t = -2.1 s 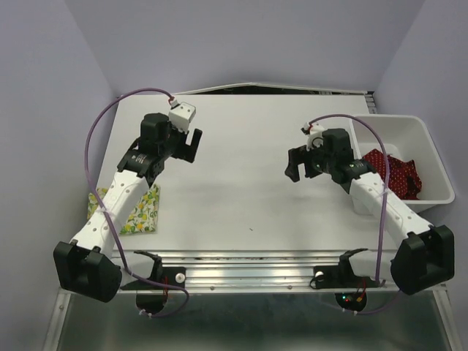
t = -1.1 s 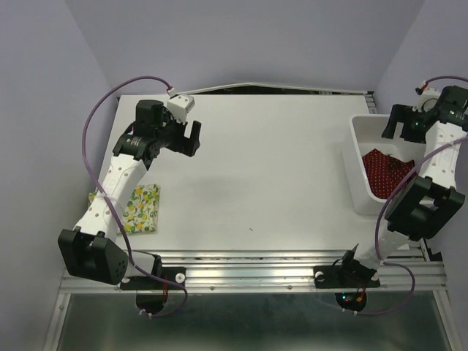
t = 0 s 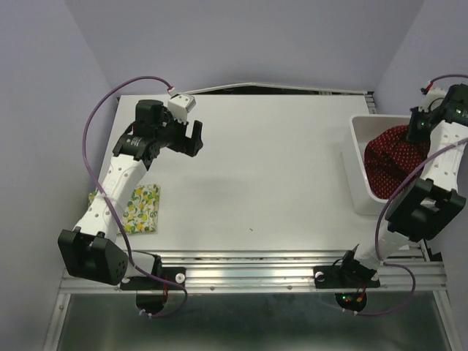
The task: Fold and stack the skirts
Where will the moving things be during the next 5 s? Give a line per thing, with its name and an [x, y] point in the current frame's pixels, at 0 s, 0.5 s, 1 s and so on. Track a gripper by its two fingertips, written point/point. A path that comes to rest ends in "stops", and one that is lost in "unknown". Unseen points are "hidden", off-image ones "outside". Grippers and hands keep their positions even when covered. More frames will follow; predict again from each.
red polka-dot skirt: [396, 159] [401, 78] [285, 88] [280, 149] [264, 169] [264, 169] [262, 157] [257, 131] [260, 165] [263, 193] [263, 193]
robot's left gripper: [181, 134]/[203, 144] [173, 131]/[195, 139] [169, 126]/[190, 133] [168, 128]/[189, 139] [177, 141]/[196, 151] [207, 166]/[222, 177] [198, 155]/[216, 165] [174, 140]/[193, 146] [175, 138]/[194, 148] [197, 158]/[212, 166] [229, 176]/[239, 185]
robot's right gripper: [404, 139]/[405, 139] [422, 52]/[423, 52] [316, 65]/[317, 65] [282, 123]/[283, 123] [260, 131]/[269, 138] [264, 120]/[279, 122] [263, 138]/[263, 138] [260, 109]/[260, 109] [296, 211]/[305, 196] [282, 175]/[291, 165] [299, 179]/[309, 171]

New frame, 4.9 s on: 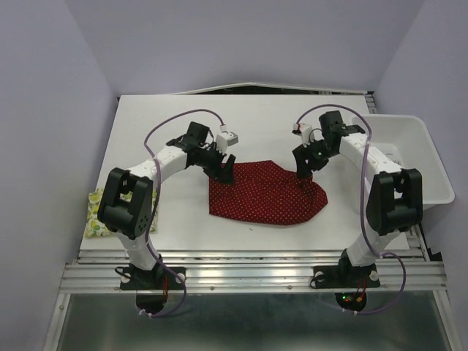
red polka-dot skirt: [263, 193] [263, 193] [262, 191] [256, 185] [253, 185] [253, 185] [257, 176] [280, 152] [277, 157] [284, 162] [287, 167]
robot's left gripper: [224, 173]/[234, 182] [239, 177]/[247, 185] [239, 177]/[239, 177] [223, 189]/[223, 189] [212, 216]/[212, 216] [213, 215]/[213, 215] [193, 165]/[193, 165] [185, 122]/[187, 124] [231, 153]/[237, 159] [250, 152]/[256, 157] [263, 157]/[267, 164]
robot's right gripper: [296, 177]/[306, 170] [302, 193]/[310, 186] [304, 186]/[306, 184] [302, 185]/[310, 178] [292, 183]/[299, 178] [289, 186]/[294, 183] [295, 153]/[295, 153] [308, 114]/[308, 114] [306, 175]/[306, 175] [318, 192]/[318, 192] [321, 205]/[321, 205]

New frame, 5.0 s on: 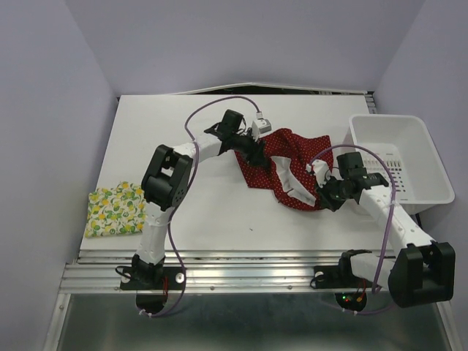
red polka-dot skirt: [287, 167] [287, 167] [287, 167] [287, 167] [286, 166] [274, 146] [271, 137] [265, 156] [258, 183] [258, 181] [252, 170]
robot's left gripper: [263, 157]/[267, 164] [267, 159]/[268, 168] [272, 150]/[273, 160] [272, 153]/[272, 163] [275, 155]/[275, 155] [236, 129]/[236, 129] [211, 106]/[211, 106] [185, 141]/[185, 141] [194, 138]/[194, 138] [209, 135]/[209, 135] [201, 117]/[214, 121]
robot's right gripper: [321, 205]/[321, 205] [321, 206]/[321, 206] [321, 207]/[321, 207] [321, 207]/[321, 207] [322, 206]/[322, 206] [324, 155]/[325, 155] [337, 95]/[337, 95] [349, 121]/[349, 121] [323, 125]/[323, 125] [303, 133]/[303, 133] [295, 114]/[315, 112]

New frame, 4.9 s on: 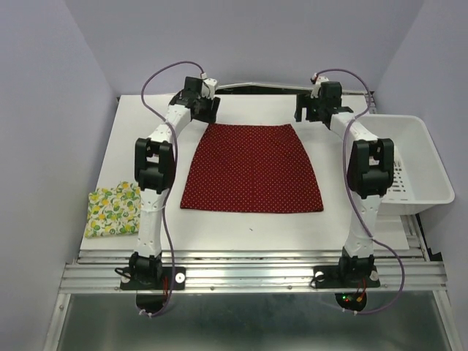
red polka-dot skirt: [252, 170] [252, 170] [248, 174] [240, 183] [243, 182] [240, 197] [238, 201] stops
robot's left gripper: [203, 117]/[215, 121] [191, 139]/[203, 144] [182, 177]/[191, 179] [188, 177]/[195, 178] [211, 143]/[218, 145] [217, 147]/[226, 150] [213, 141]/[221, 146] [216, 117]/[222, 123] [214, 125]/[219, 131] [206, 133]/[210, 140] [209, 137]/[210, 140]
robot's right gripper: [295, 116]/[314, 114] [299, 134]/[308, 129] [297, 186]/[301, 182] [259, 211]/[262, 205] [275, 179]/[279, 175] [268, 217]/[271, 210] [268, 205]/[272, 198] [286, 157]/[294, 152] [289, 163]/[295, 159] [291, 164]/[293, 163] [291, 164]/[292, 164]

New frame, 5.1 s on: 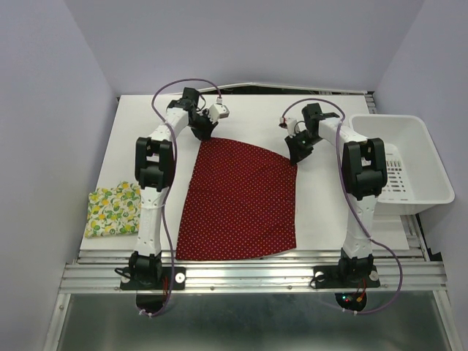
red polka-dot skirt: [238, 201] [242, 189] [246, 173] [247, 179] [248, 194] stops
robot's left gripper: [209, 139]/[210, 139] [205, 129]/[205, 129] [200, 107]/[200, 107] [194, 144]/[194, 144] [195, 193]/[196, 195] [195, 196]/[198, 205] [197, 200]/[200, 209] [197, 205]/[199, 213] [196, 204]/[198, 213] [196, 212]/[196, 212] [197, 201]/[197, 201]
robot's right gripper: [291, 164]/[292, 164] [293, 152]/[293, 152] [295, 130]/[295, 129] [301, 148]/[301, 148] [297, 198]/[302, 187] [295, 206]/[298, 196] [293, 208]/[295, 198] [295, 207]/[296, 199] [294, 210]/[294, 201] [295, 206]/[295, 206] [296, 196]/[296, 196]

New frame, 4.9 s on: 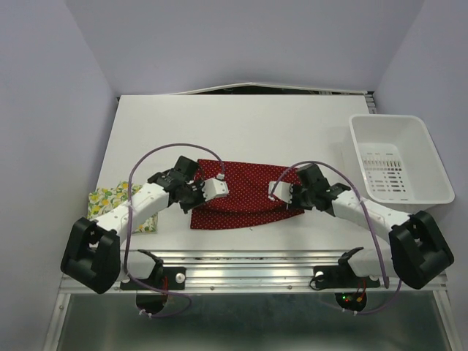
red polka-dot skirt: [248, 195] [247, 197] [247, 199] [246, 200] [242, 192] [235, 180] [234, 178] [231, 176] [226, 176] stops
robot's left gripper: [197, 205]/[197, 205] [198, 213]/[198, 213] [198, 220]/[199, 228] [204, 199]/[207, 206] [201, 189]/[204, 193] [220, 139]/[225, 143] [182, 118]/[204, 133] [191, 194]/[195, 218] [208, 208]/[207, 231] [223, 200]/[225, 222] [225, 219]/[225, 219]
robot's right gripper: [295, 200]/[295, 200] [300, 196]/[300, 196] [301, 212]/[302, 195] [284, 185]/[288, 172] [278, 191]/[281, 182] [254, 214]/[259, 207] [253, 196]/[258, 187] [250, 203]/[254, 196] [240, 203]/[243, 199] stops

